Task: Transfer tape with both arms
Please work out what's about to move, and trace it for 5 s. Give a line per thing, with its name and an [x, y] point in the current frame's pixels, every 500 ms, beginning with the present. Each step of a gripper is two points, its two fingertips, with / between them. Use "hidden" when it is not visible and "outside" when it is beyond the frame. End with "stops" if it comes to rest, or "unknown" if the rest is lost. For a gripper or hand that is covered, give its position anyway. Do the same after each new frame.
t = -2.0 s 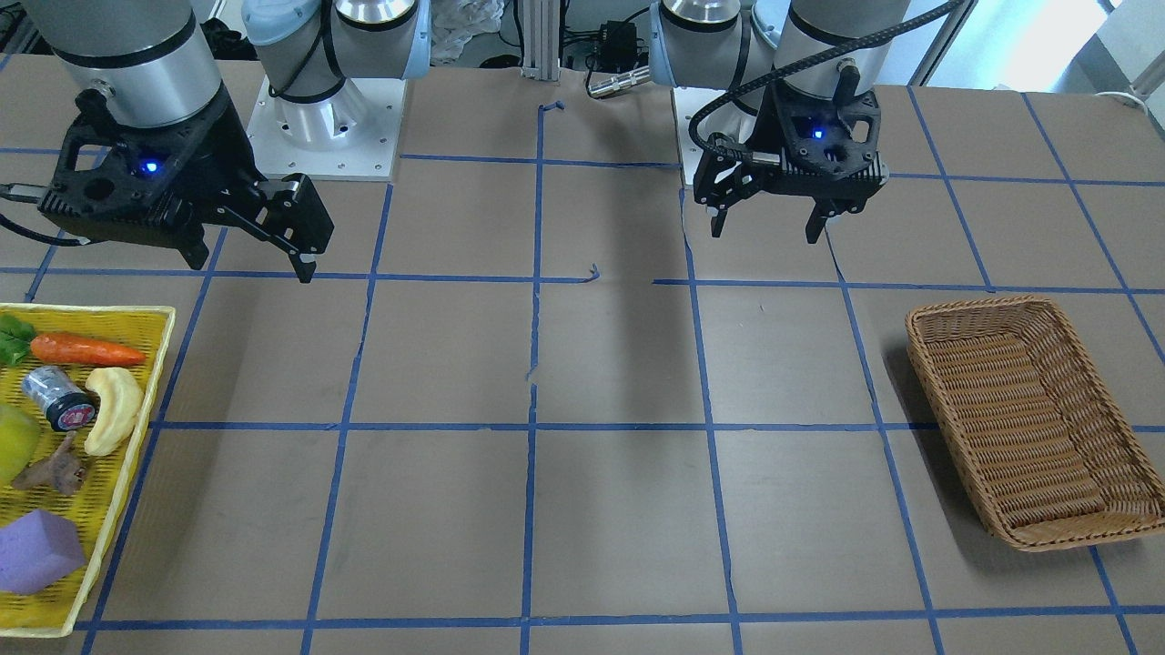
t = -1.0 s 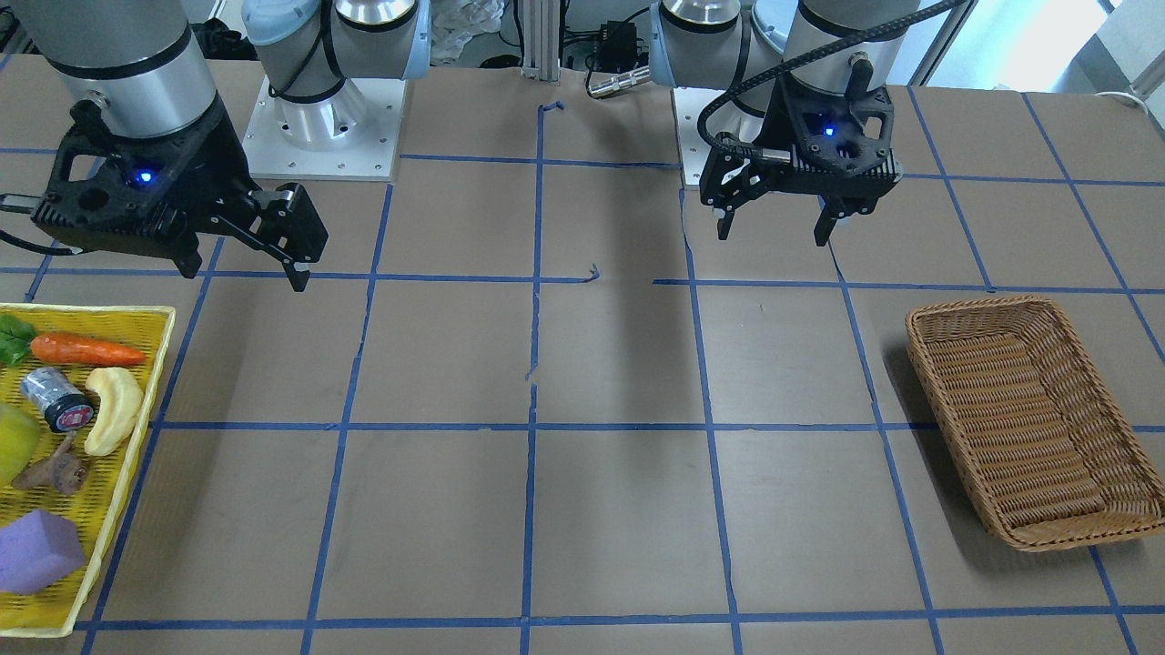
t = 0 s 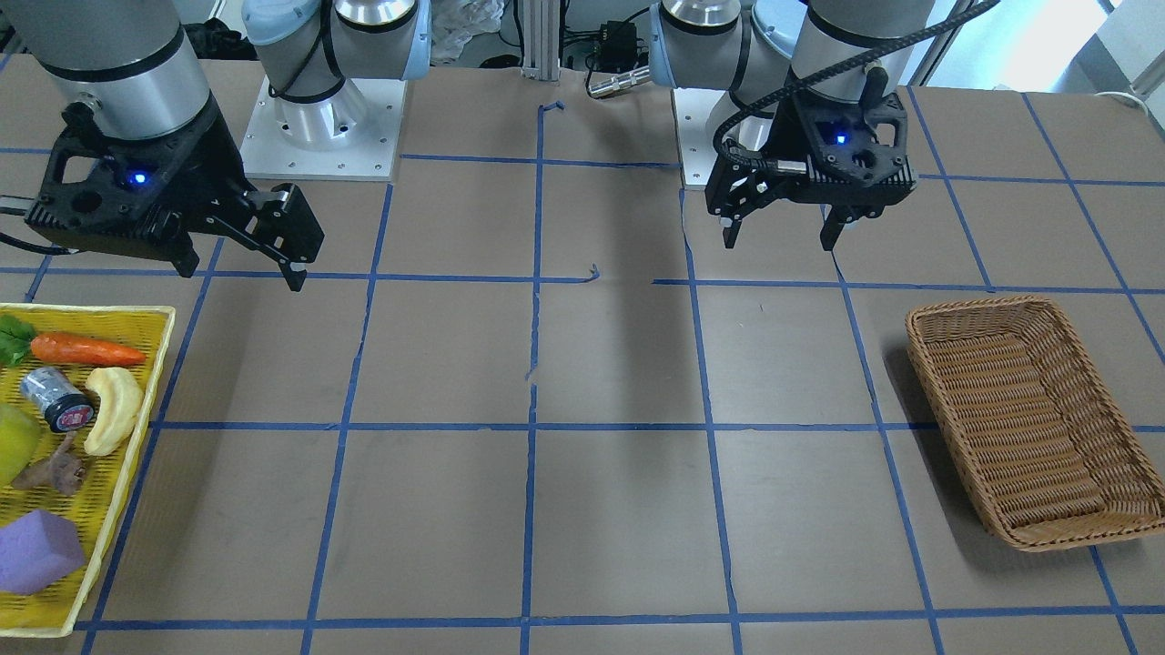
yellow tape roll: [2, 446] [2, 446] [2, 446] [2, 446] [2, 446] [1, 446] [4, 450] [73, 486] [243, 511] [469, 530] [494, 530]
robot's right gripper: [295, 282]/[196, 270] [295, 284]/[196, 271] [168, 307]/[65, 297] outside outside [28, 419]/outside [0, 428]/outside [51, 444]/[30, 450] [347, 495]/[327, 498] [522, 511]/[505, 514] [569, 519]/[544, 524]

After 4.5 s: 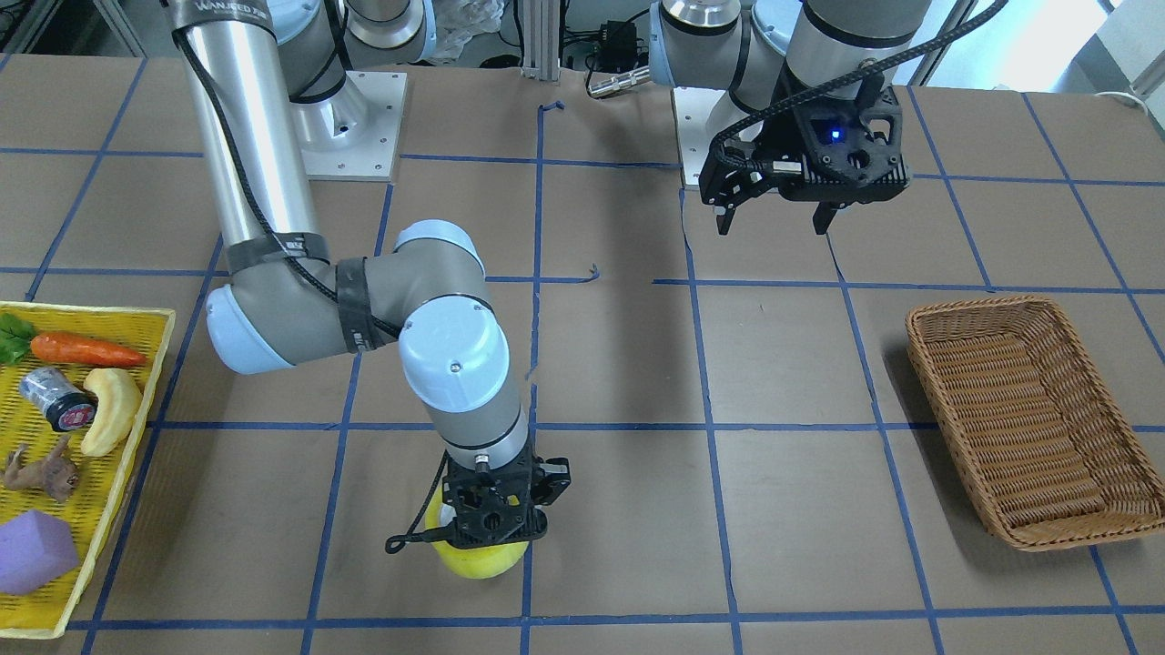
yellow tape roll: [479, 531] [494, 530] [510, 528] [519, 528] [519, 528] [519, 528] [517, 533] [602, 514] [777, 468] [951, 423] [1053, 397]
robot's left gripper: [812, 230]/[725, 231] [812, 228]/[725, 229] [806, 255]/[719, 255] [706, 398]/[623, 390] [624, 504]/[546, 497] [601, 537]/[529, 536] [577, 544]/[540, 543] [603, 542]/[585, 541] [814, 517]/[795, 515] [1061, 450]/[1044, 445] [1080, 405]/[1065, 401]
robot's right gripper: [526, 512]/[509, 514] [570, 519]/[544, 524] [475, 496]/[390, 500] [261, 367]/[162, 357] [222, 293]/[121, 279] [249, 292]/[149, 283] [253, 292]/[152, 283] [253, 292]/[152, 283] [256, 294]/[156, 285] stops

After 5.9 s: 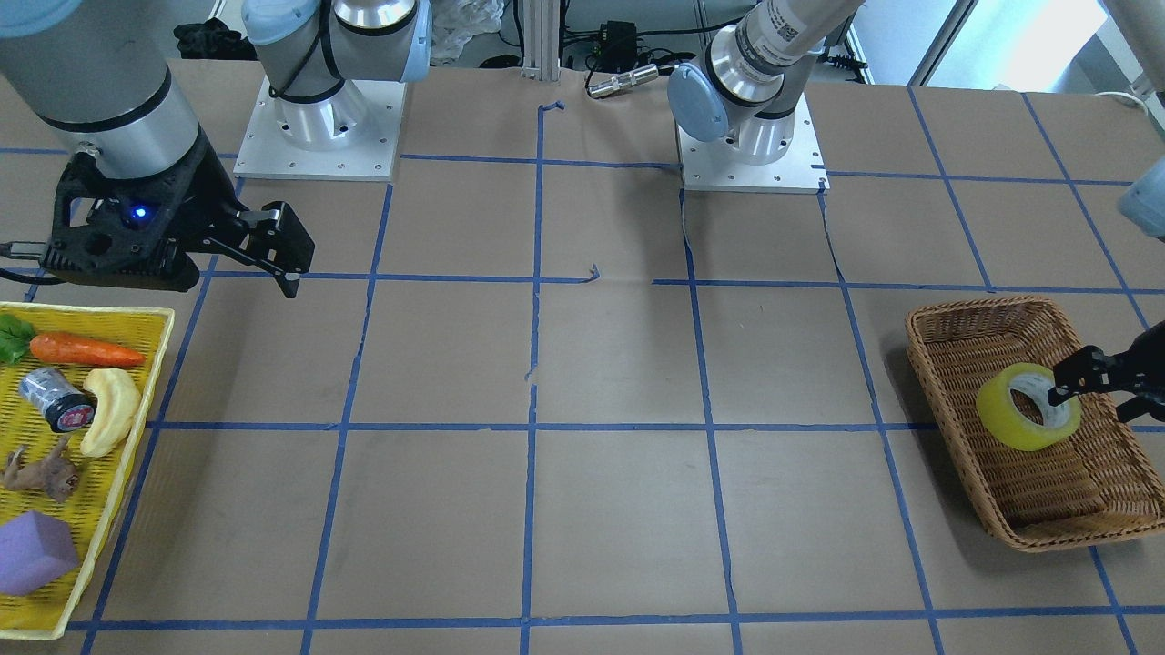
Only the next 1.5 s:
robot's left gripper: [1122, 413]/[1053, 398] [1093, 367]/[1012, 355] [912, 299]/[827, 294] [795, 280]/[707, 273]

